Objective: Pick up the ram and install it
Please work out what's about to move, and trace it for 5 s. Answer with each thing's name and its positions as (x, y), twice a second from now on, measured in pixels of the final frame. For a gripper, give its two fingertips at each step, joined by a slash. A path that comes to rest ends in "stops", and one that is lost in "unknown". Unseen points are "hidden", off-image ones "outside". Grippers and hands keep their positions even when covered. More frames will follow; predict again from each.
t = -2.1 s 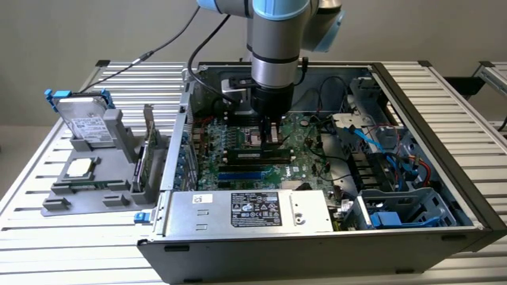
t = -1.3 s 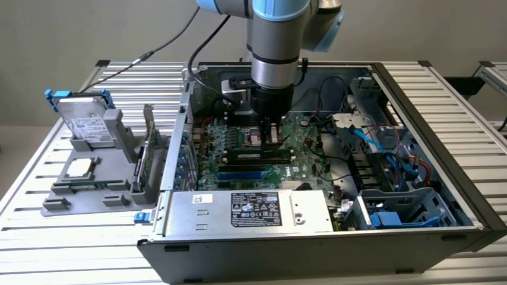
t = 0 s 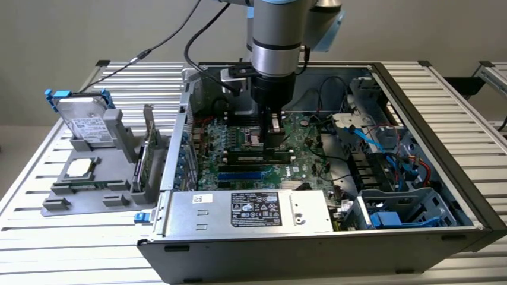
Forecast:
gripper: (265, 142)/(268, 154) (265, 142)/(267, 151) (266, 145)/(266, 147) (266, 146)/(266, 146) (266, 146)/(266, 146) (266, 146)/(266, 146) (267, 147)/(267, 147) (274, 147)/(274, 147) (278, 148)/(278, 148) stops

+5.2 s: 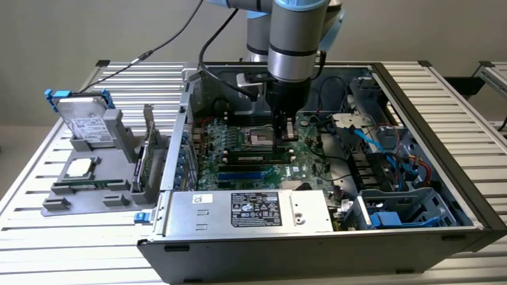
gripper: (278, 152)/(278, 152) (278, 154)/(278, 154) (278, 155)/(278, 155) (277, 151)/(277, 151) (271, 150)/(271, 150) (265, 150)/(265, 150) (259, 151)/(259, 151) (258, 152)/(258, 152) stops

